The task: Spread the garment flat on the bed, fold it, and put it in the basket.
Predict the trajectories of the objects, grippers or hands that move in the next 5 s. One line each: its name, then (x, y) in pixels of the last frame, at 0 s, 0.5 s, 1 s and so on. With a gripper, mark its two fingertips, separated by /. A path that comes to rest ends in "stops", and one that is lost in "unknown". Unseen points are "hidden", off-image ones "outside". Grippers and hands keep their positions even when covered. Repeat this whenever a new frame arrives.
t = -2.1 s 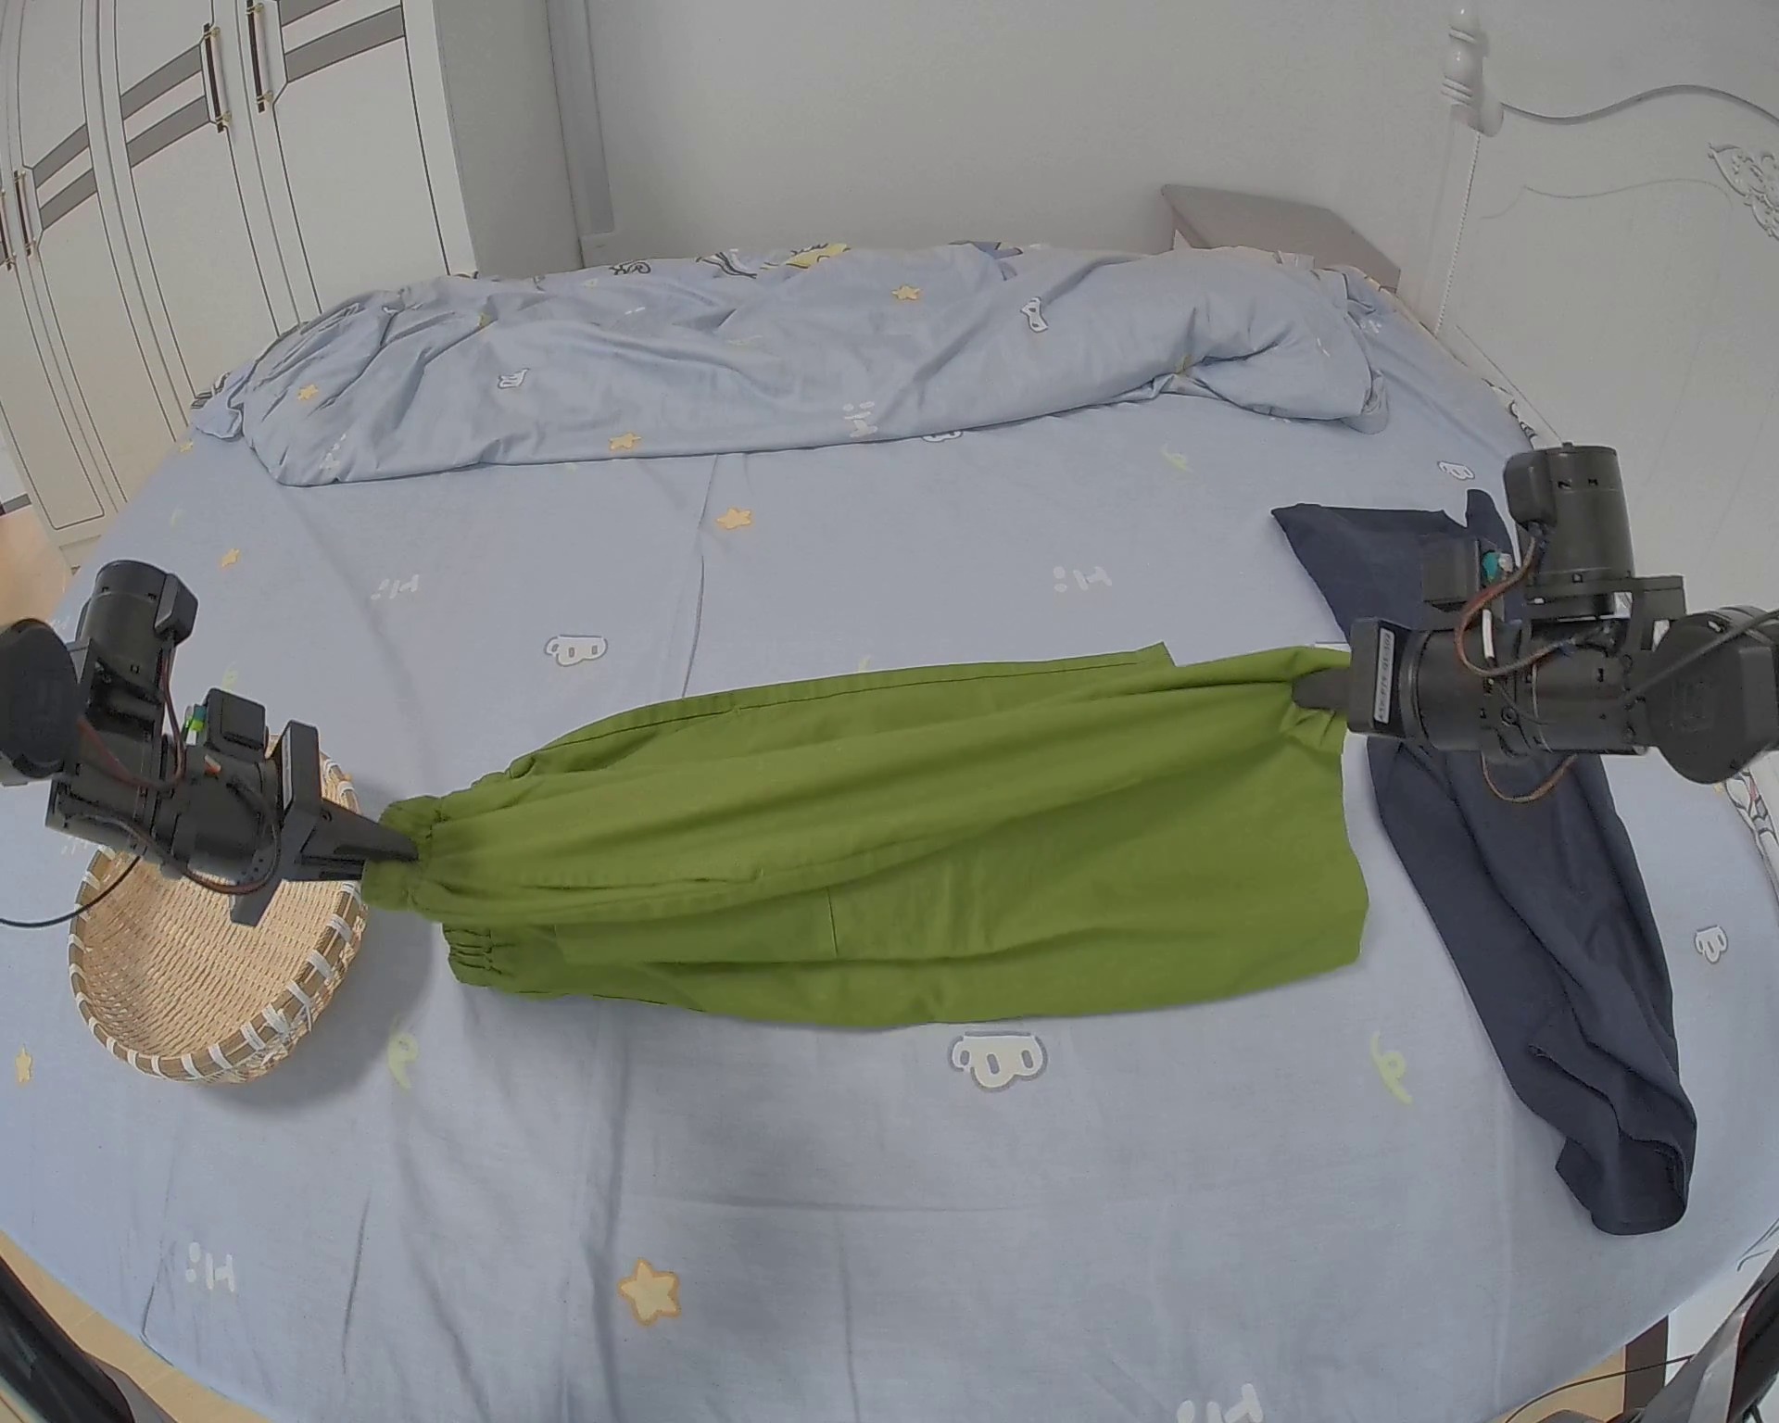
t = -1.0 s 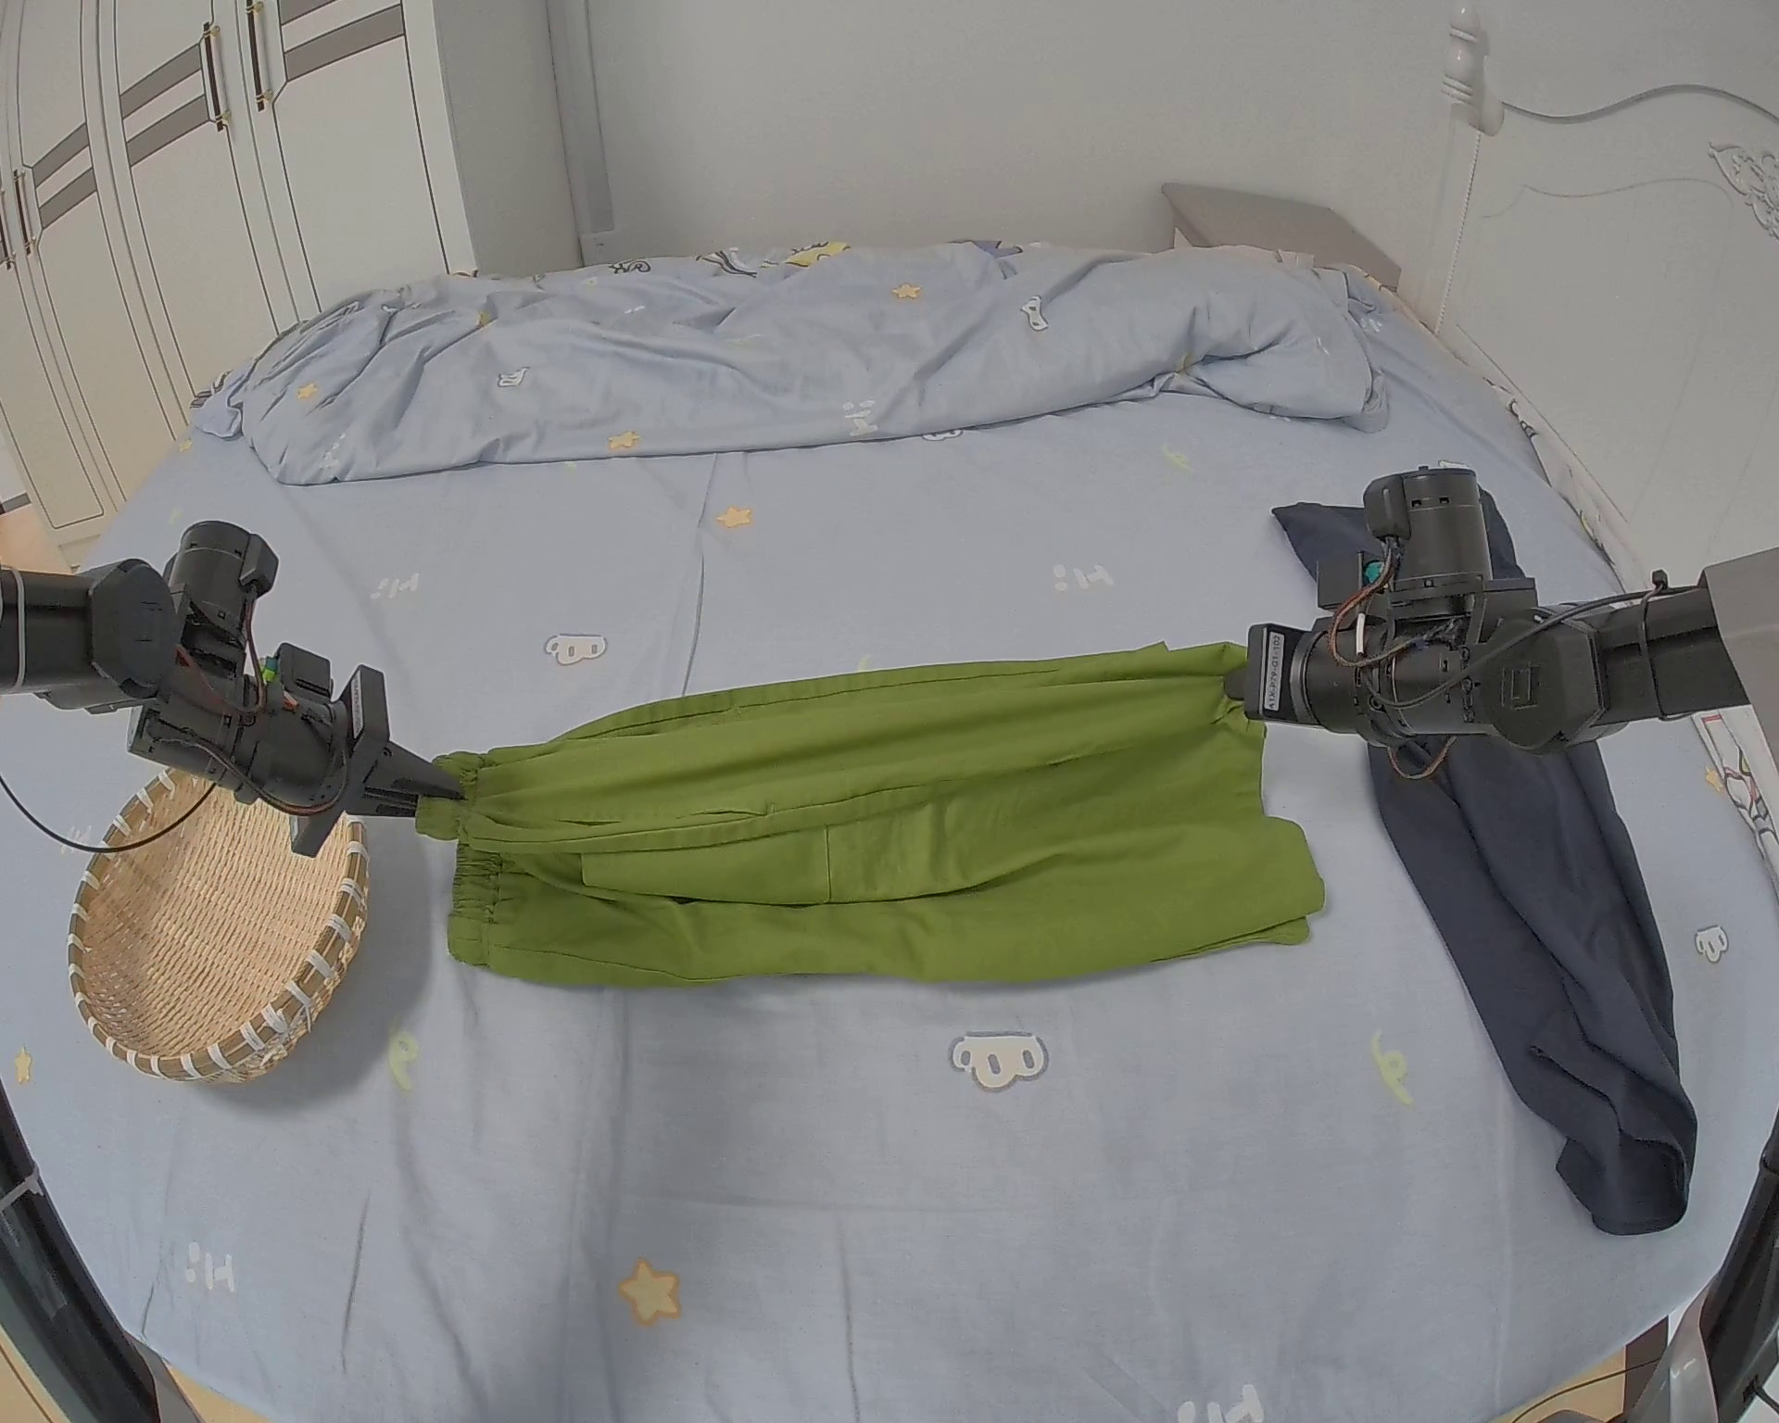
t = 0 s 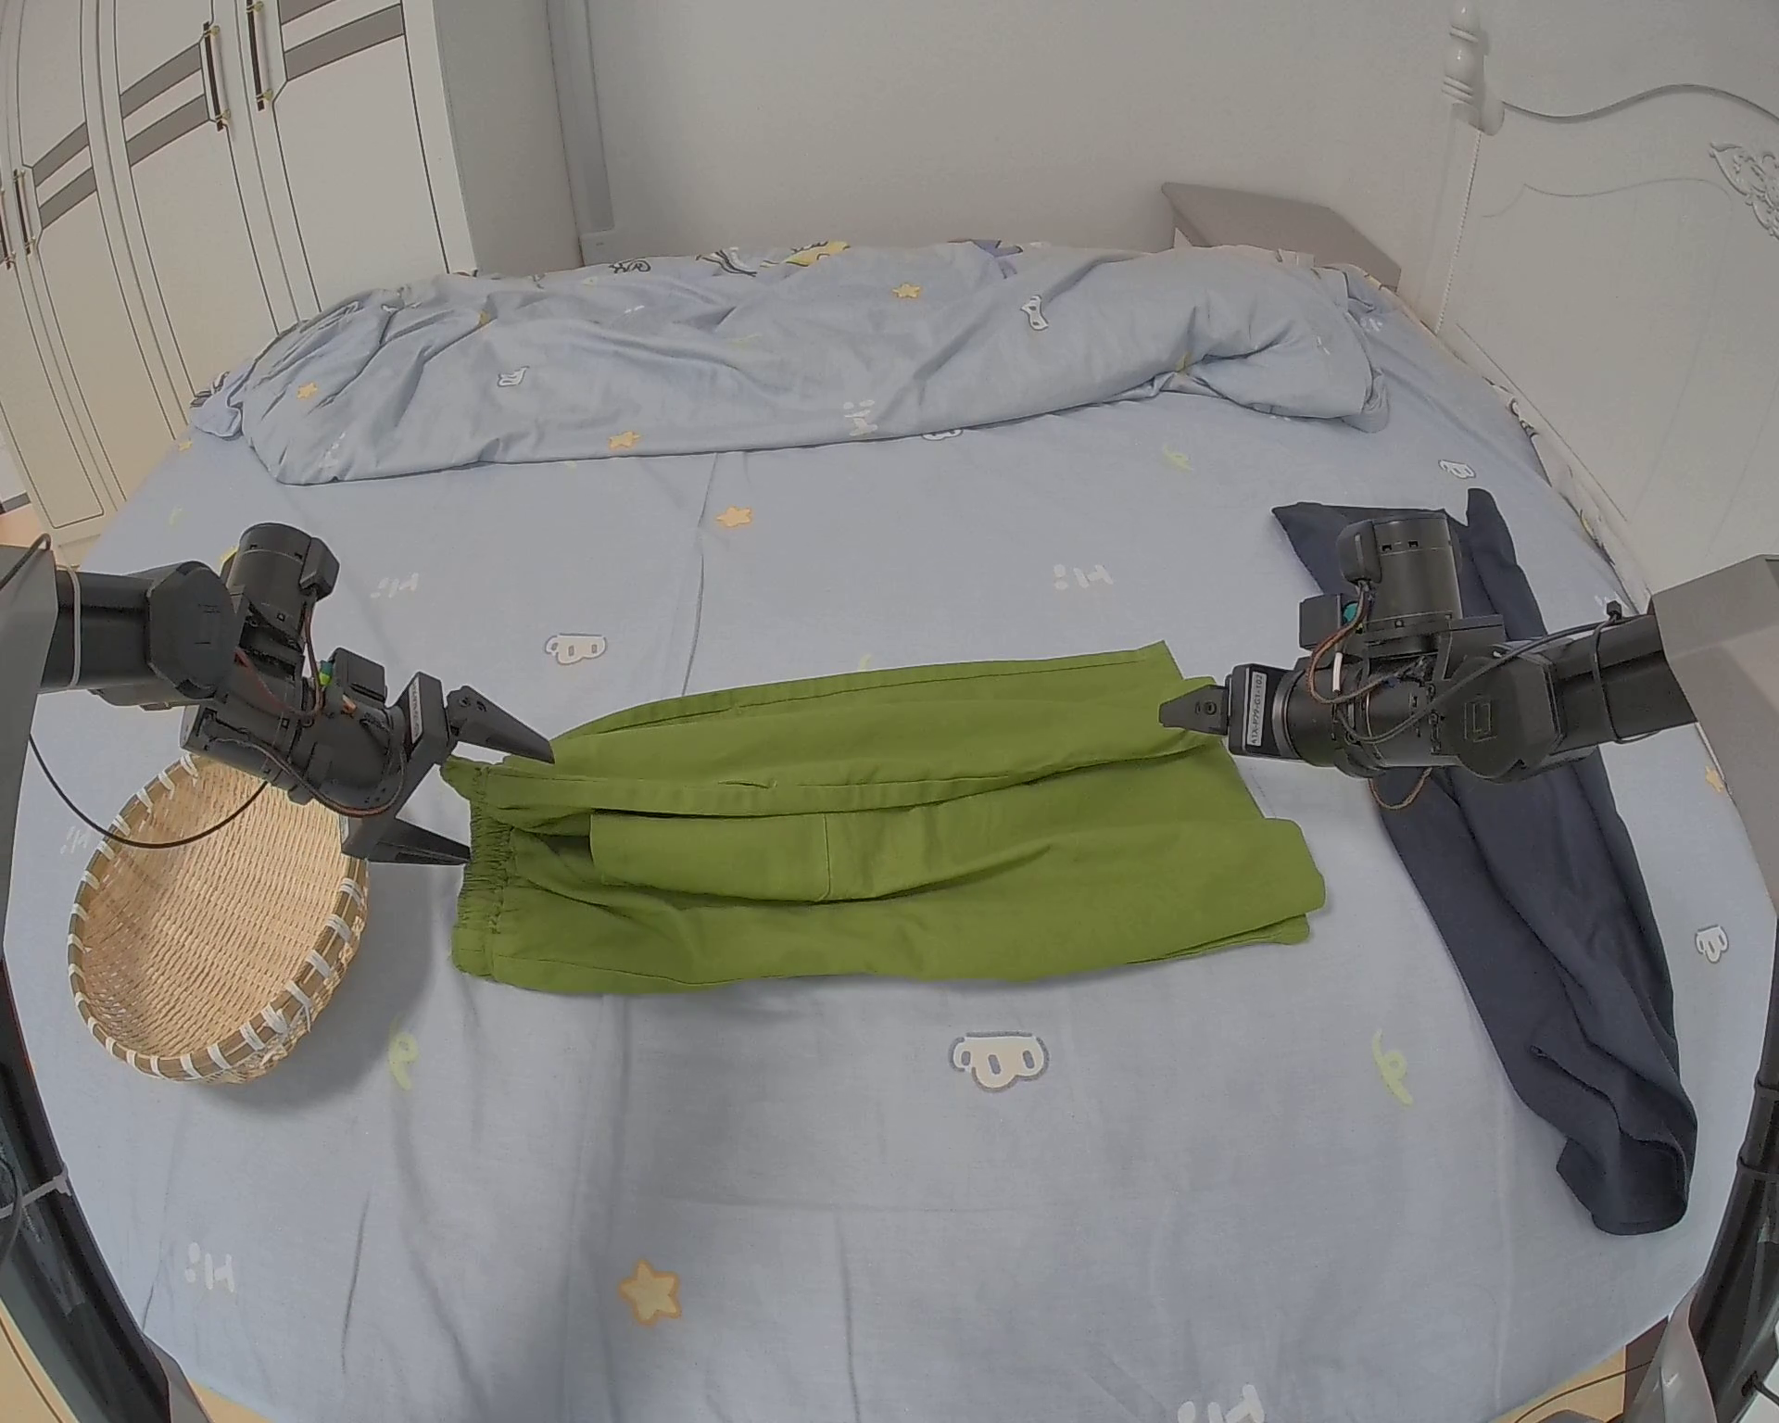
green trousers: (887, 825) (877, 823) (873, 823) (871, 821) (870, 820) (870, 820) (870, 820) (870, 820) (864, 817) (848, 811) (842, 810)
robot's left gripper: (470, 842)/(550, 753) (498, 796)/(576, 688) (505, 749)/(570, 640) (499, 759)/(566, 653) (454, 807)/(525, 720) (472, 857)/(542, 800) (485, 873)/(560, 822) (515, 866)/(585, 817) (539, 842)/(549, 835) (520, 809)/(531, 800) (518, 800)/(528, 791)
robot's right gripper: (1166, 715)/(1273, 729) (1166, 721)/(1273, 736) (1173, 697)/(1281, 716) (1134, 712)/(1239, 742) (1224, 669)/(1307, 723) (1286, 665)/(1361, 725) (1284, 667)/(1359, 727) (1284, 666)/(1359, 726) (1284, 676)/(1360, 736) (1294, 796)/(1375, 844) (1257, 827)/(1319, 878)

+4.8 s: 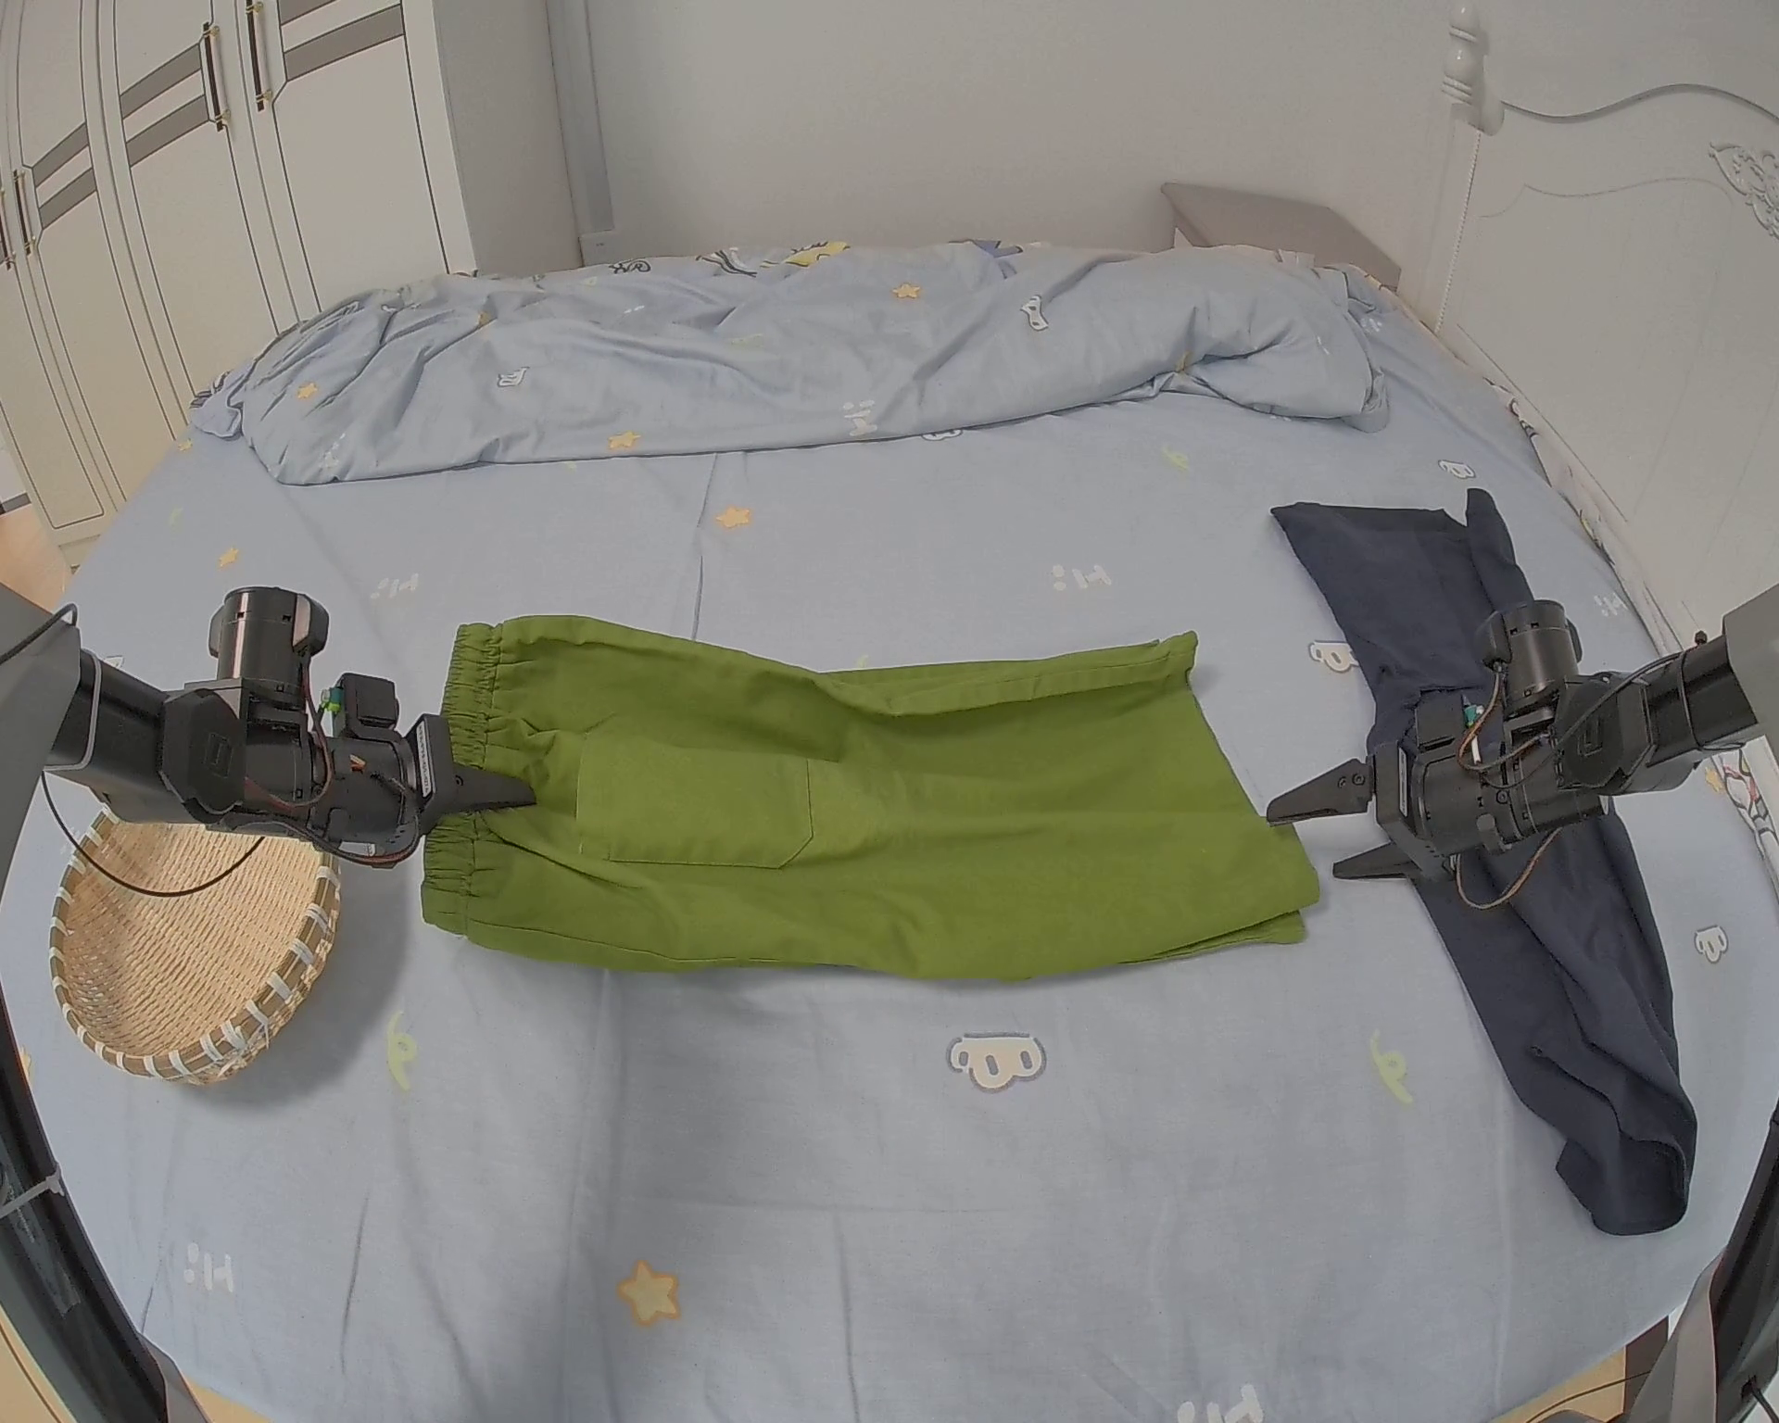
green trousers: (842, 809) (842, 812) (842, 812) (842, 838) (842, 865) (845, 938) (851, 1082) (852, 1146) (848, 1157) (812, 1150) (799, 1146)
robot's left gripper: (517, 800)/(528, 791) (519, 800)/(530, 791) (519, 799)/(530, 790) (519, 799)/(529, 790) (517, 813)/(527, 804) (463, 946)/(475, 938) (434, 1100)/(446, 1094) (429, 1127)/(441, 1122) (437, 1135)/(450, 1132) (392, 1083)/(404, 1080) (384, 1077)/(396, 1074)
robot's right gripper: (1272, 815)/(1337, 866) (1243, 839)/(1291, 897) (1222, 857)/(1261, 921) (1243, 881)/(1256, 903) (1259, 897)/(1263, 902) (1317, 982)/(1322, 986) (1345, 1229)/(1352, 1228) (1322, 1286)/(1346, 1281) (1301, 1251)/(1376, 1235) (1272, 1113)/(1336, 1091) (1026, 1121)/(1105, 1099)

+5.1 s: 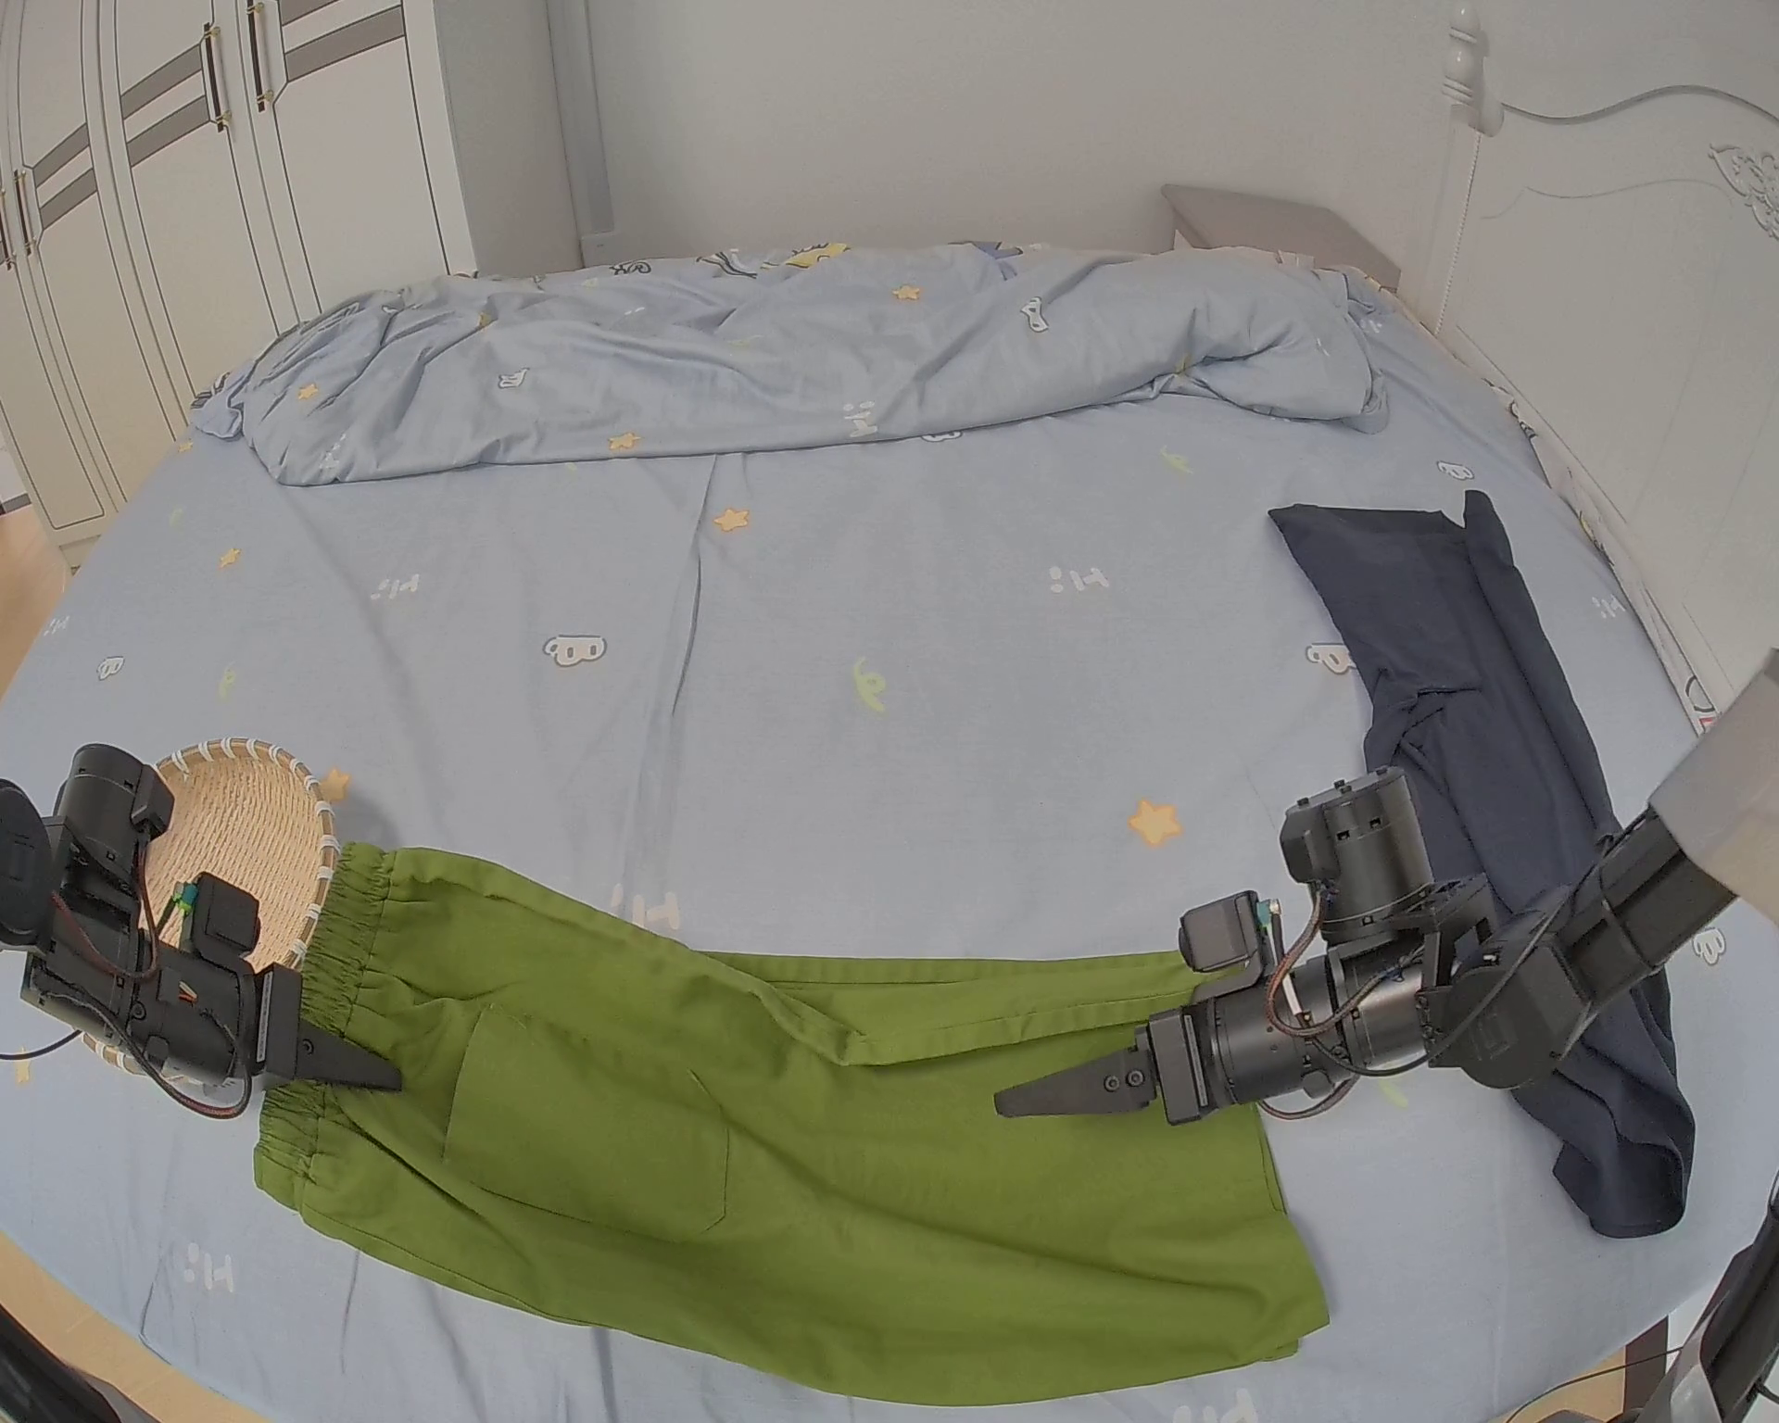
green trousers: (798, 1145) (798, 1140) (771, 1138) (709, 1118) (712, 1106) (840, 1117) (937, 1140) (973, 1167) (999, 1178) stops
robot's left gripper: (383, 1076)/(395, 1074) (383, 1081)/(395, 1078) (359, 1080)/(372, 1075) (288, 1011)/(300, 1005) (381, 1000)/(399, 995) (685, 1021)/(719, 1020) (999, 1048)/(1037, 1043) (1068, 1111)/(1230, 1083) (1004, 1105)/(1222, 1048) (745, 1110)/(900, 1045) (699, 1172)/(803, 1134)
robot's right gripper: (1005, 1104)/(1082, 1083) (1095, 978)/(1161, 994) (1156, 875)/(1217, 912) (1277, 820)/(1325, 875) (1304, 801)/(1348, 856) (1322, 789)/(1366, 845) (1324, 793)/(1368, 849) (1321, 802)/(1366, 854) (1306, 824)/(1352, 872) (1312, 830)/(1357, 879) (1349, 833)/(1387, 882)

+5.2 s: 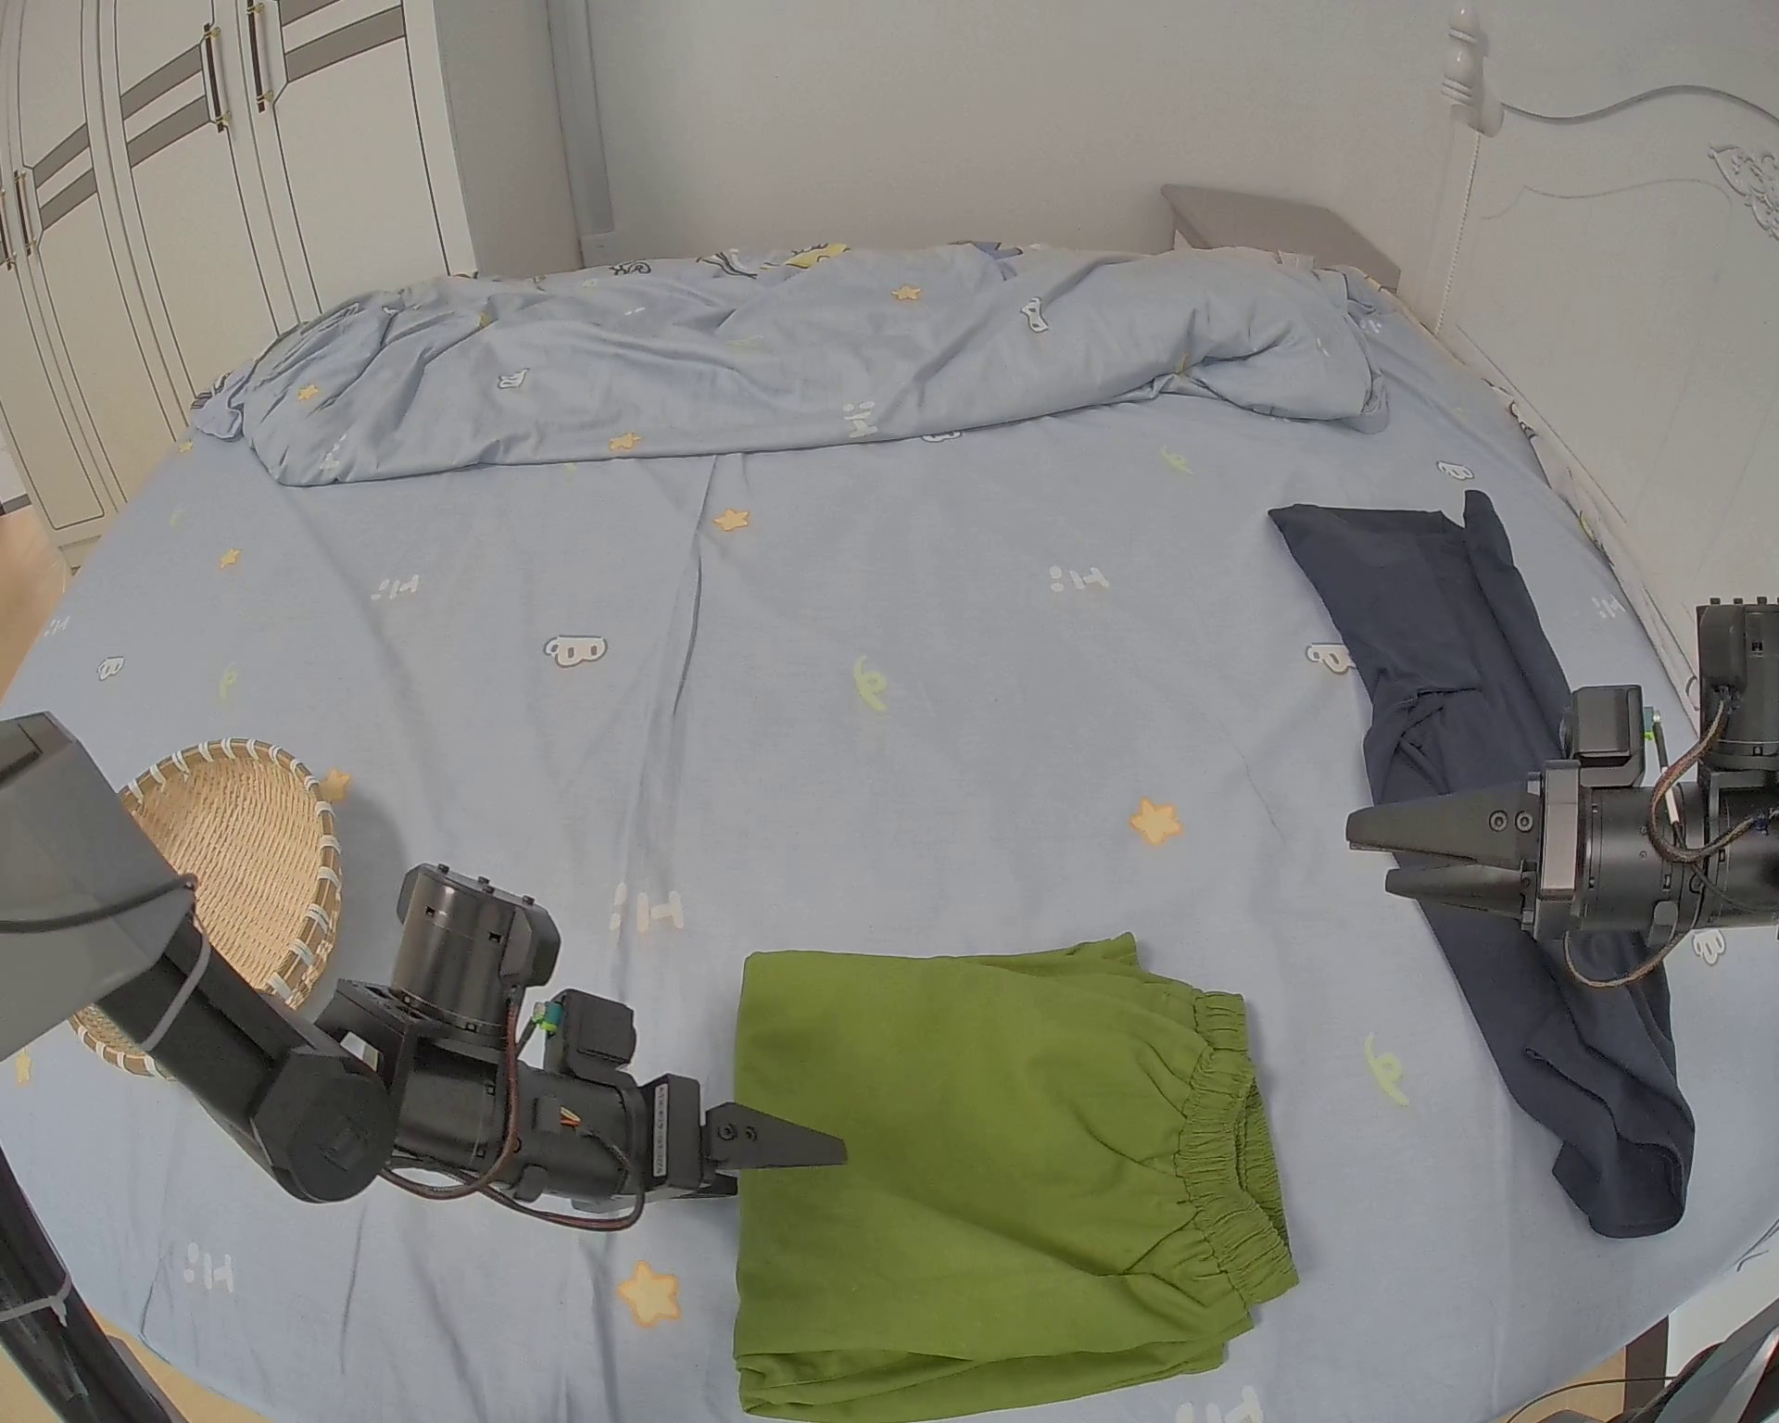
green trousers: (998, 1178) (1001, 1178) (930, 1154) (835, 1138) (735, 1109) (707, 1102) (707, 1102) (673, 1020) (525, 870) (461, 798) (465, 847)
round wicker basket: (195, 912) (195, 912) (195, 912) (195, 912) (217, 913) (285, 924) (384, 941) (434, 959) stops
robot's left gripper: (733, 1174)/(837, 1148) (846, 1187)/(954, 1181) (892, 1165)/(904, 1163) (747, 1129)/(760, 1125) (637, 1046)/(650, 1042) (659, 1084)/(673, 1083) (665, 1100)/(679, 1100) (638, 1014)/(654, 1019) (466, 855)/(482, 865) (394, 747)/(406, 749) (375, 843)/(384, 839)

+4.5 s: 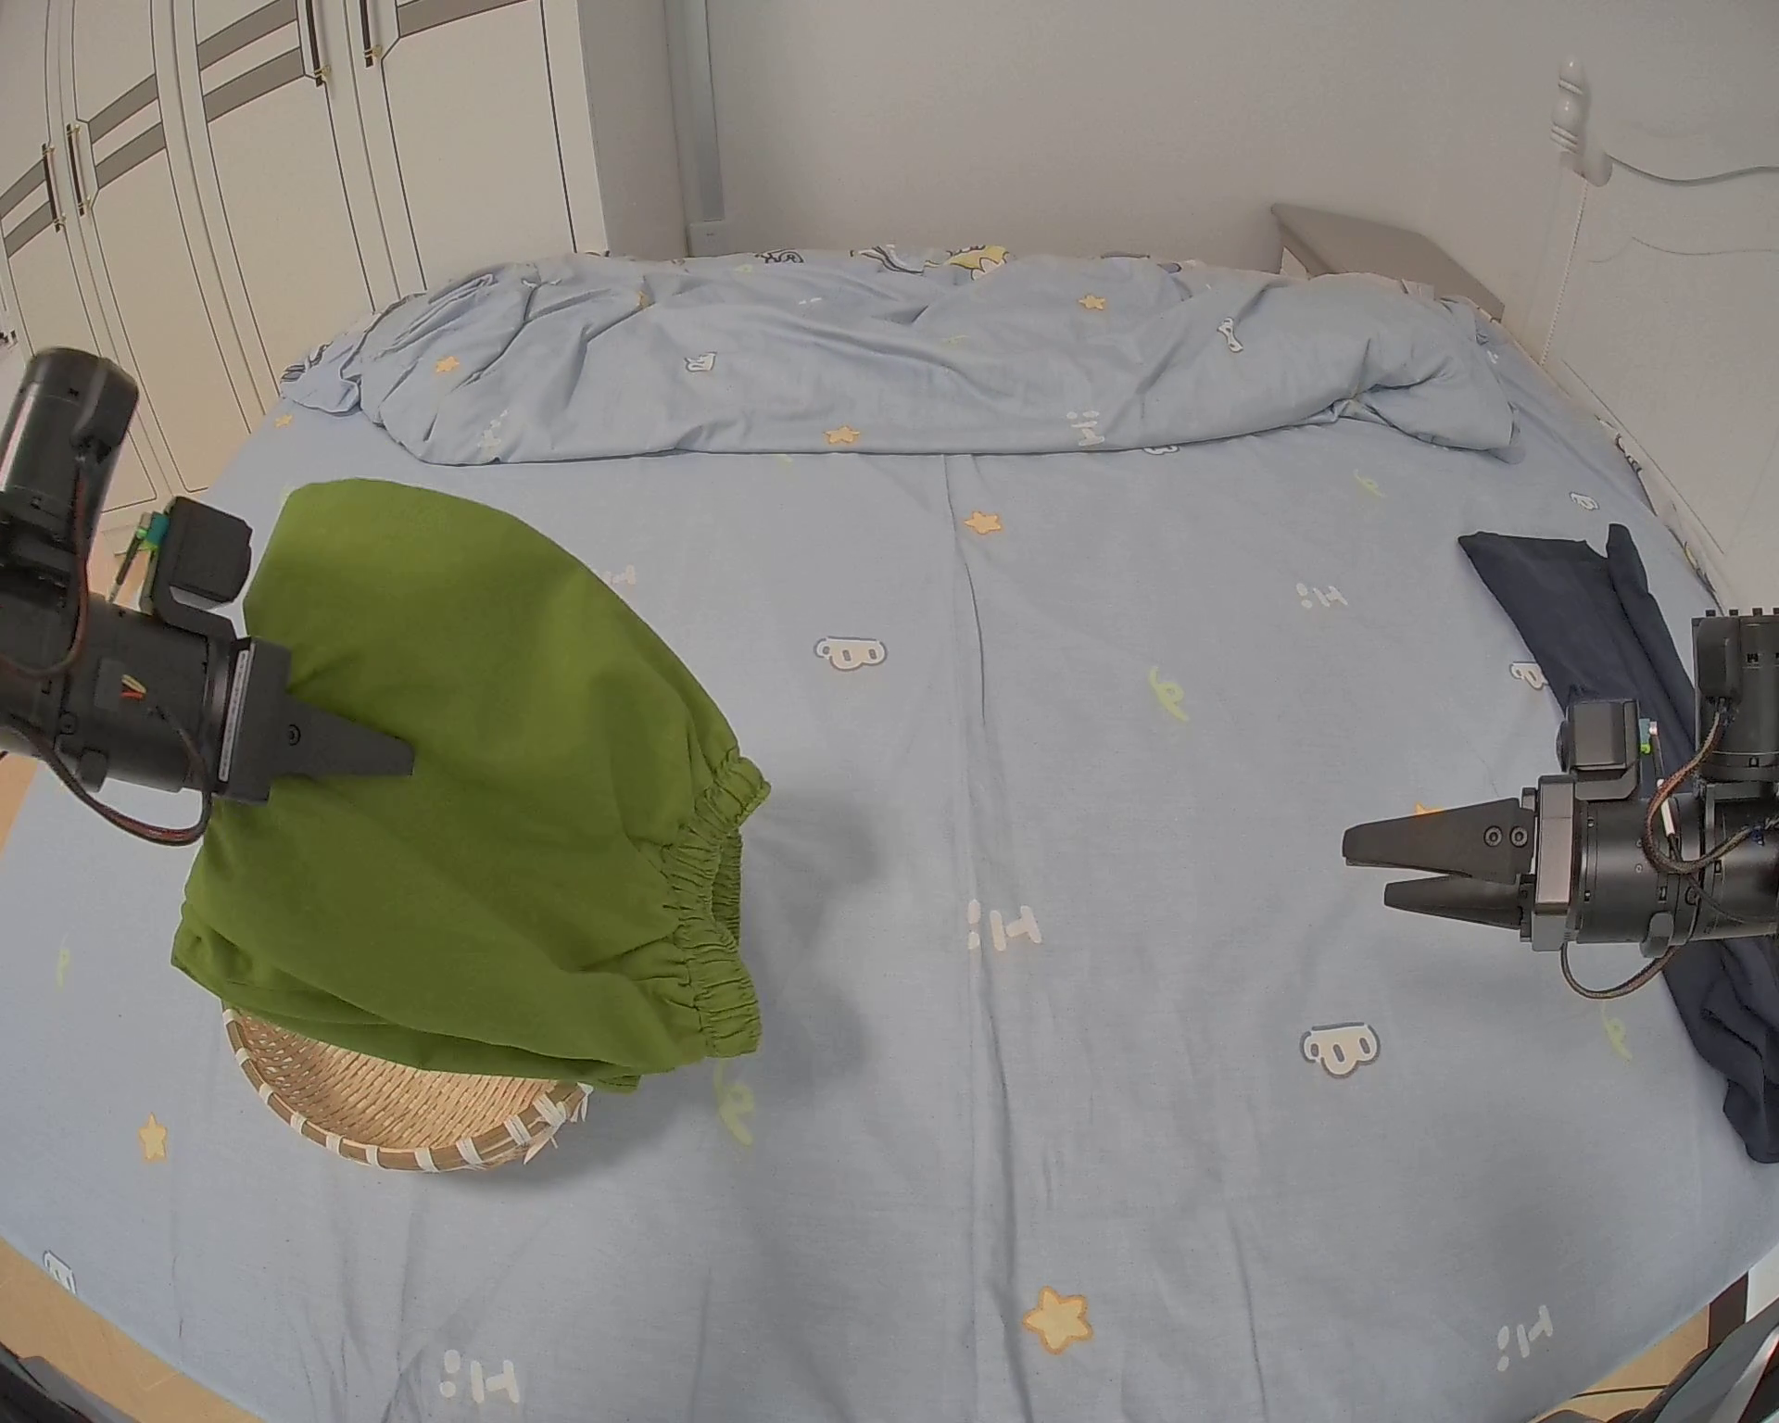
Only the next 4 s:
green trousers: (461, 798) (465, 847) (468, 888) stops
robot's left gripper: (394, 747)/(406, 749) (375, 843)/(384, 839) (388, 899)/(397, 896) (326, 886)/(413, 863) (237, 856)/(332, 847) (144, 1082)/(243, 1182) (215, 1343)/outside (58, 1177)/(183, 1267) (72, 1185)/(197, 1254)
robot's right gripper: (1349, 849)/(1389, 894) (1350, 850)/(1389, 894) (1350, 850)/(1389, 894) (1349, 854)/(1388, 898) (1407, 917)/(1459, 915) (1597, 1093)/(1638, 1041) (1601, 1344)/(1669, 1237) (1676, 1162)/(1765, 1105) (1647, 1193)/(1744, 1135)

